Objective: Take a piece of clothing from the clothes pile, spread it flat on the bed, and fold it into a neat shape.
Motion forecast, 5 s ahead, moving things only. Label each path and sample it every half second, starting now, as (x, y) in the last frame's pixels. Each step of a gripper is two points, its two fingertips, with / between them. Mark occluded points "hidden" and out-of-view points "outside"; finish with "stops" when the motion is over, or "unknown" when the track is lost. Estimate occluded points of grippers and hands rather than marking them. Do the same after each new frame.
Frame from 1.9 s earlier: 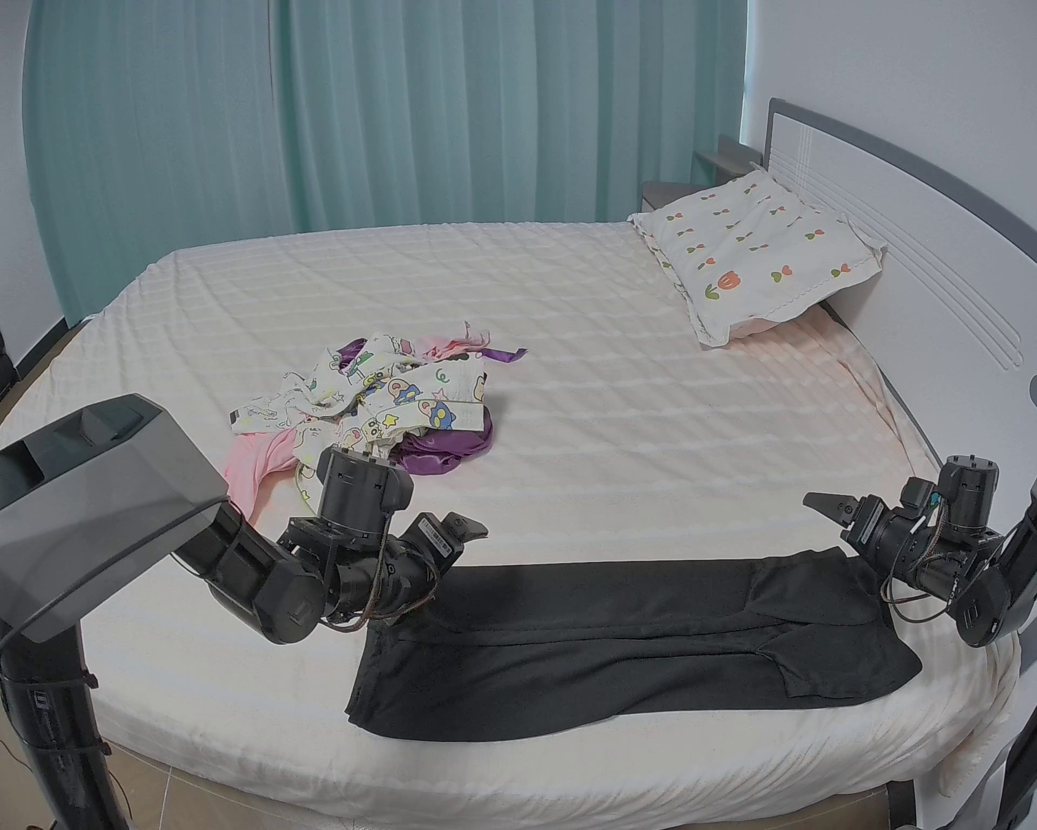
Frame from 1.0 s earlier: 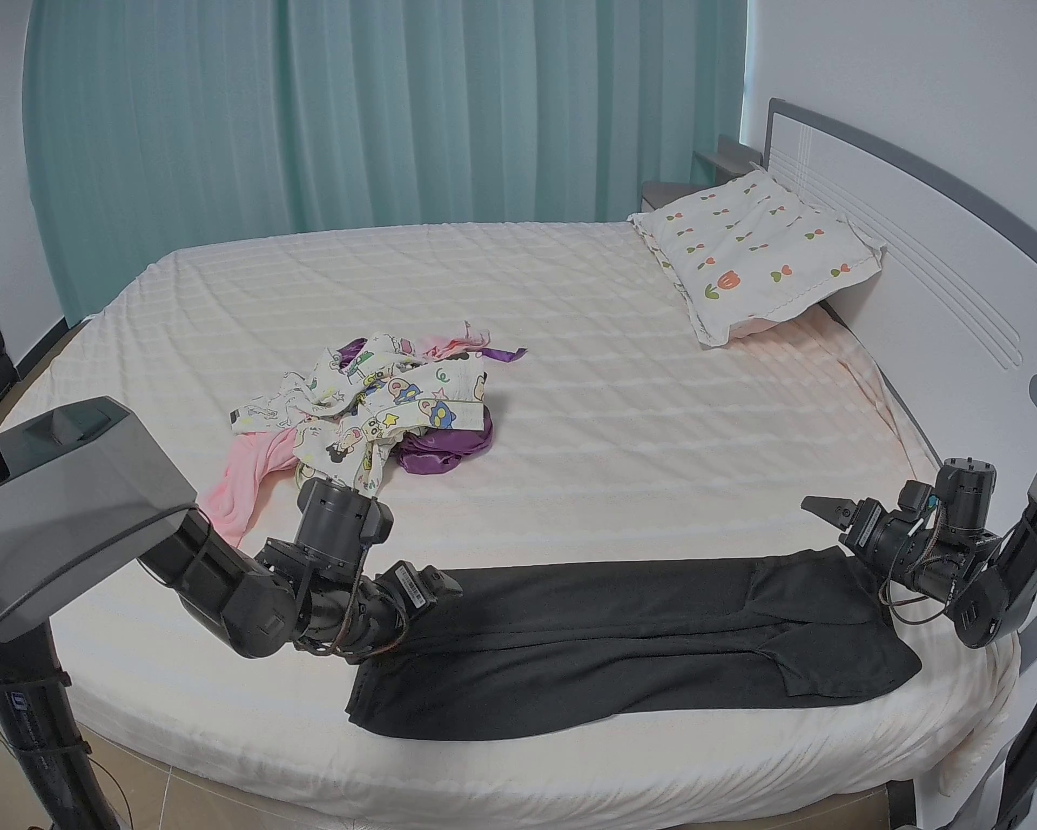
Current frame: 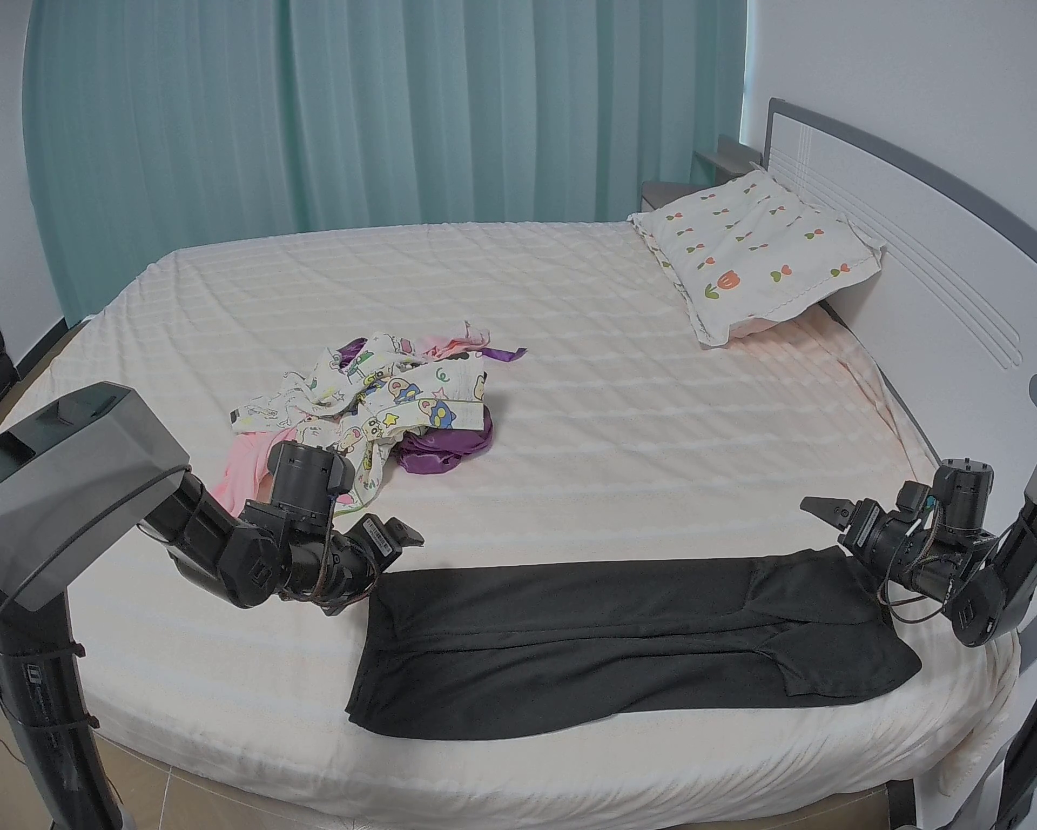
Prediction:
robot's left gripper: (367, 591)/(421, 542) (390, 571)/(393, 569) (381, 557)/(383, 554) (380, 557)/(382, 553) (379, 560)/(381, 556) (370, 552)/(372, 549) (370, 554)/(372, 551) (357, 582)/(392, 528) (341, 585)/(375, 522) stops
robot's right gripper: (805, 501)/(841, 536) (834, 497)/(867, 534) (851, 513)/(885, 549) (842, 529)/(876, 564) (856, 543)/(864, 551) (872, 538)/(874, 540) (875, 535)/(877, 537) (860, 511)/(890, 550) (828, 512)/(861, 548) (819, 544)/(852, 572) (847, 571)/(849, 572)

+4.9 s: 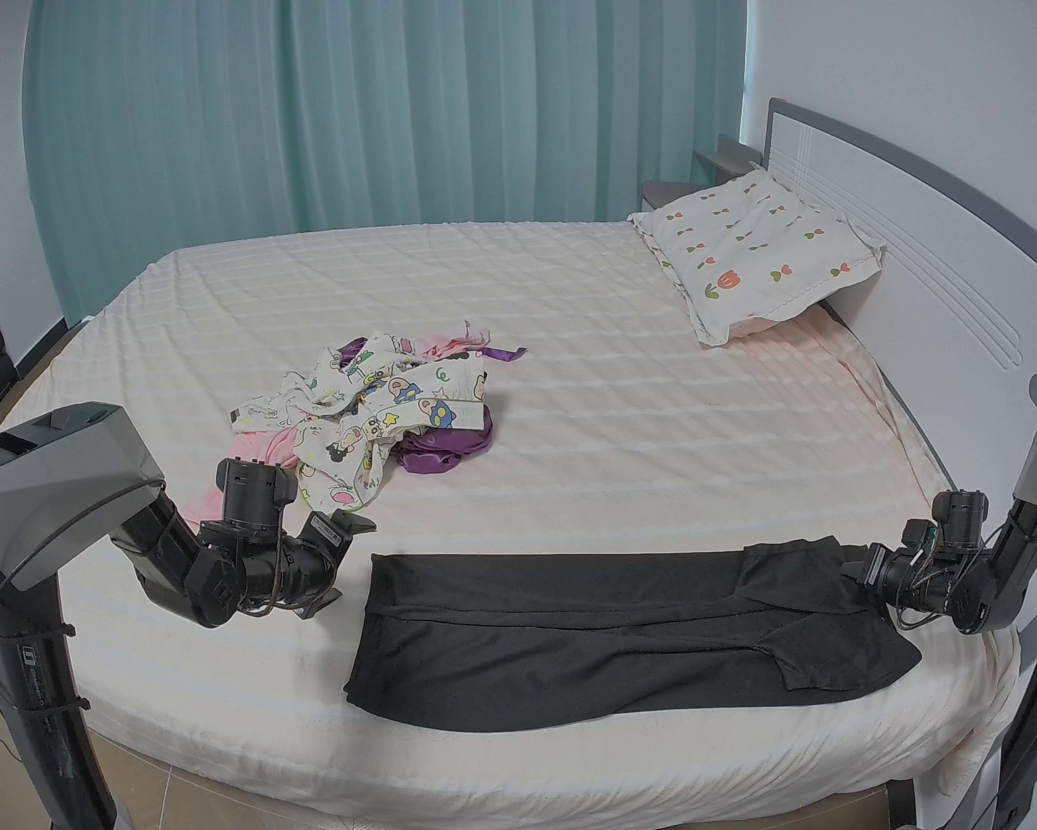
robot's left gripper: (340, 591)/(374, 528) (339, 594)/(374, 531) (339, 593)/(374, 530) (339, 593)/(374, 530) (339, 593)/(374, 531) (339, 594)/(374, 531) (340, 594)/(374, 532) (340, 594)/(374, 531) (347, 591)/(384, 528) (357, 603)/(421, 574) (372, 612)/(437, 593)
robot's right gripper: (844, 567)/(847, 568) (850, 578)/(855, 580) (824, 526)/(863, 556) (748, 522)/(783, 563) (729, 507)/(759, 548) (726, 522)/(757, 563) (690, 541)/(729, 578) (662, 581)/(709, 610) (697, 542)/(742, 575) (768, 548)/(807, 584) (781, 566)/(818, 602)

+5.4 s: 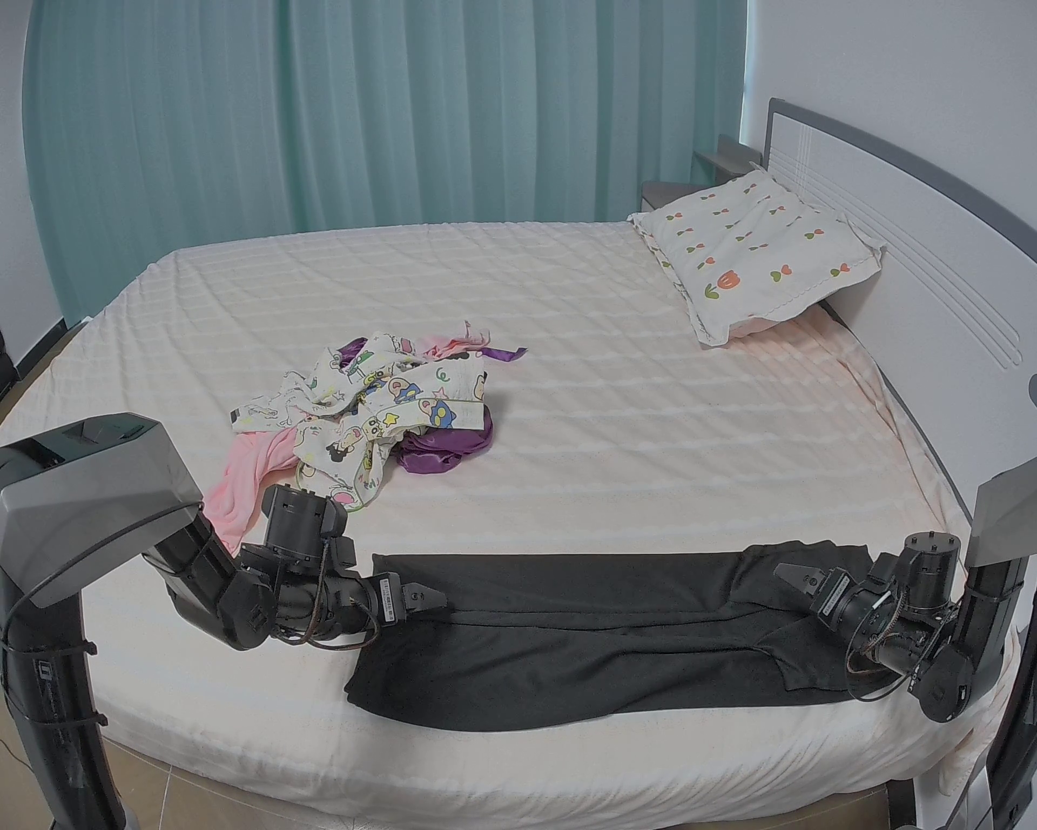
black garment: (621, 634) (606, 635) (591, 635) (528, 637) (433, 640) (465, 640) (512, 635) (546, 635) stops
robot's left gripper: (379, 615)/(444, 601) (400, 612)/(409, 610) (366, 603)/(371, 601) (276, 580)/(280, 577) (152, 561)/(155, 557) (233, 544)/(238, 540) (463, 526)/(471, 522) (601, 515)/(609, 511) (579, 545)/(664, 503) (603, 551)/(690, 490) (609, 548)/(682, 469)
robot's right gripper: (780, 568)/(817, 604) (780, 568)/(817, 604) (791, 555)/(826, 593) (812, 537)/(843, 577) (816, 538)/(846, 578) (817, 538)/(846, 579) (815, 540)/(845, 580) (813, 542)/(843, 582) stops

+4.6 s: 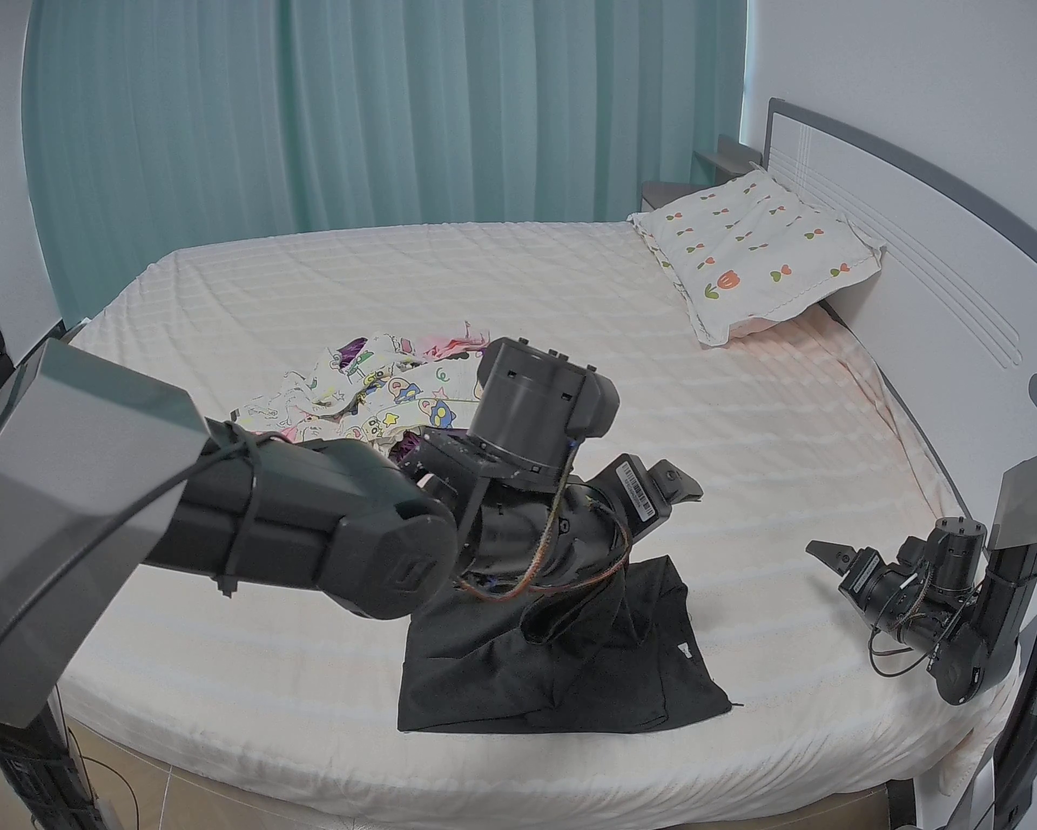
black garment: (553, 640) (553, 639) (554, 645) (554, 647) (554, 647) (555, 647) (590, 647) (657, 648) (692, 650) stops
robot's left gripper: (610, 557)/(696, 493) (608, 549)/(677, 465) (550, 582)/(633, 541) (507, 587)/(595, 563) (406, 624)/(490, 599) (355, 657)/(420, 607) (336, 670)/(392, 619) (333, 679)/(387, 626) (336, 684)/(389, 632) stops
robot's right gripper: (811, 545)/(842, 585) (810, 547)/(841, 587) (807, 551)/(838, 590) (806, 553)/(837, 592) (806, 553)/(837, 593) (807, 553)/(838, 592) (786, 544)/(823, 580) (693, 572)/(761, 575) (653, 603)/(732, 584) (773, 602)/(843, 591) (835, 619)/(891, 621)

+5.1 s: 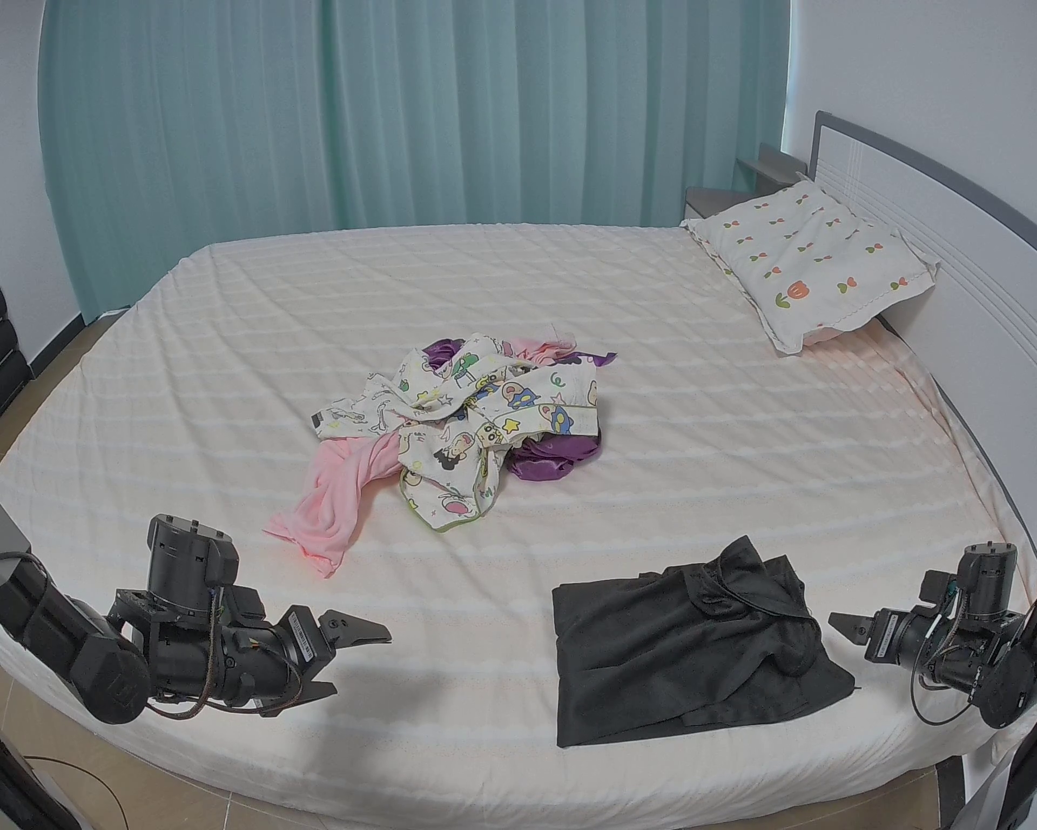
robot's right gripper: (834, 615)/(887, 622) (796, 628)/(843, 638) (790, 650)/(798, 652) (813, 675)/(815, 676) (836, 678)/(844, 679) (819, 624)/(866, 636) (746, 574)/(800, 585) (771, 568)/(774, 569) (798, 562)/(800, 563) (814, 561)/(816, 563) (805, 553)/(841, 586)

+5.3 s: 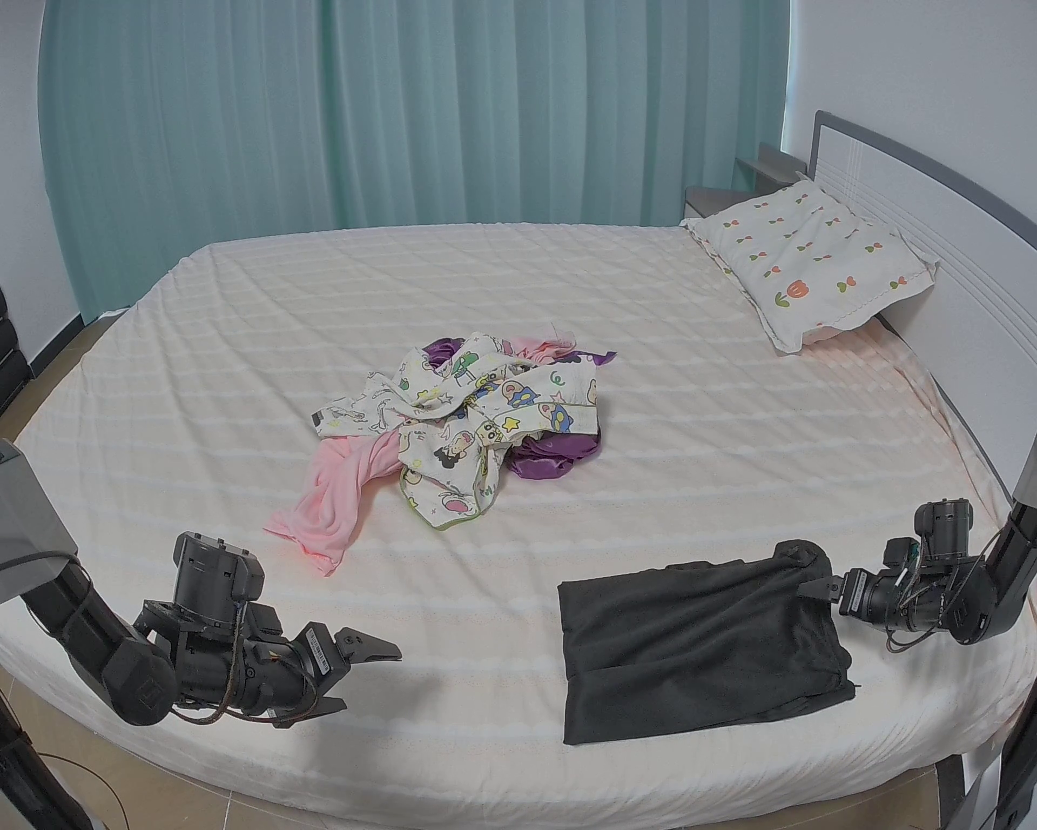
robot's right gripper: (803, 587)/(848, 607) (840, 595)/(883, 619) (838, 607)/(874, 633) (815, 636)/(854, 656) (831, 660)/(834, 661) (846, 669)/(848, 670) (842, 665)/(877, 675) (833, 574)/(870, 601) (784, 543)/(820, 568) (802, 556)/(805, 558) (800, 538)/(831, 570)

